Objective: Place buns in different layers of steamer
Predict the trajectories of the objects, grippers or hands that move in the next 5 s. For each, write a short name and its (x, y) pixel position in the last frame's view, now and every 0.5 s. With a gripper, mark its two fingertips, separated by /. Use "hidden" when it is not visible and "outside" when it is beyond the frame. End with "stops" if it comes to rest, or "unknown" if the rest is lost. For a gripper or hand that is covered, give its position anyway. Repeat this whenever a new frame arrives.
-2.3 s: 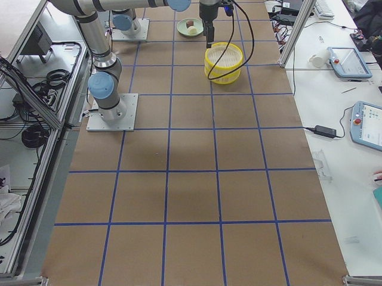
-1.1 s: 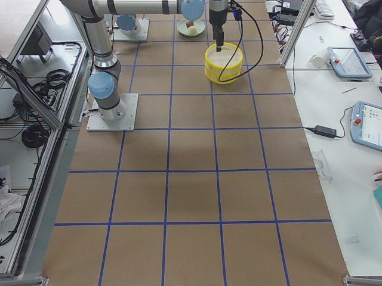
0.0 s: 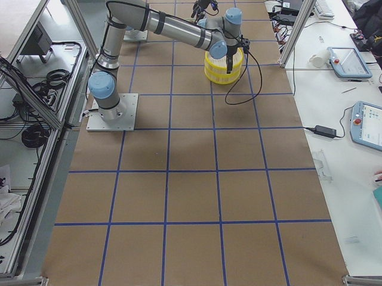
yellow upper steamer layer: (224, 59) (224, 59) (226, 58) (228, 57) (229, 61) (229, 71) (228, 79) (228, 82) stops
robot's left gripper: (191, 18)/(194, 25) (192, 23)/(195, 29) (191, 25)/(193, 31) (190, 27)/(192, 32) (192, 29)/(193, 31) (200, 14)/(201, 15) (213, 10)/(214, 11) (223, 24)/(223, 25) (225, 40)/(225, 40) (227, 49)/(228, 50) (228, 53)/(229, 54)
robot's right gripper: (227, 62)/(228, 73) (228, 63)/(228, 73) (228, 69)/(228, 72) (229, 70)/(229, 71) (229, 67)/(229, 68) (232, 79)/(232, 80) (232, 93)/(232, 95) (232, 97)/(232, 98) stops

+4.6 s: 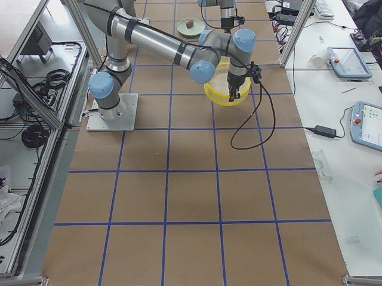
yellow upper steamer layer: (227, 85) (227, 85) (227, 85) (228, 83) (233, 74) (235, 66) (236, 59) (234, 56) (232, 57) stops
robot's left gripper: (227, 50)/(228, 51) (228, 53)/(229, 54) (228, 49)/(231, 52) (222, 34)/(225, 40) (214, 10)/(217, 19) (204, 10)/(208, 18) (192, 17)/(199, 24) (189, 19)/(195, 27) (188, 18)/(194, 26) (187, 19)/(194, 28) (188, 22)/(192, 28)
robot's right gripper: (231, 99)/(231, 101) (231, 99)/(231, 101) (231, 99)/(231, 101) (231, 99)/(231, 100) (234, 92)/(234, 93) (236, 75)/(236, 76) (234, 67)/(234, 68) (230, 67)/(229, 68) (228, 67)/(228, 68) stops

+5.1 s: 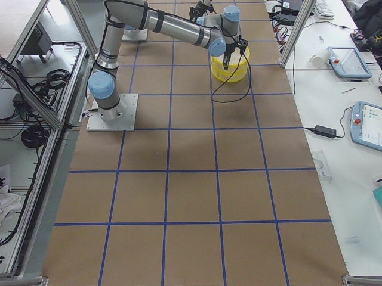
brown bun: hidden hidden (201, 16) (203, 14) (205, 11) (206, 10) hidden hidden (230, 45) (231, 48) (231, 52)
robot's left gripper: (188, 23)/(192, 28) (194, 23)/(195, 24) (202, 13)/(202, 14) (203, 12)/(204, 13) (206, 9)/(207, 9) (210, 7)/(210, 8) (220, 12)/(221, 13) (225, 25)/(226, 25) (229, 40)/(229, 40) (229, 47)/(232, 47) (227, 44)/(233, 44)
robot's right gripper: (226, 68)/(226, 69) (226, 68)/(226, 69) (227, 67)/(226, 68) (227, 67)/(226, 69) (227, 67)/(226, 69) (231, 60)/(230, 65) (224, 55)/(225, 61) (215, 38)/(217, 50) stops

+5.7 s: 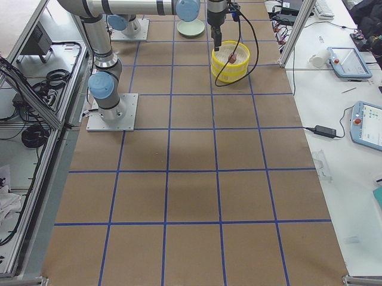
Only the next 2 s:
robot's left gripper: (220, 16)/(225, 21) outside outside outside outside

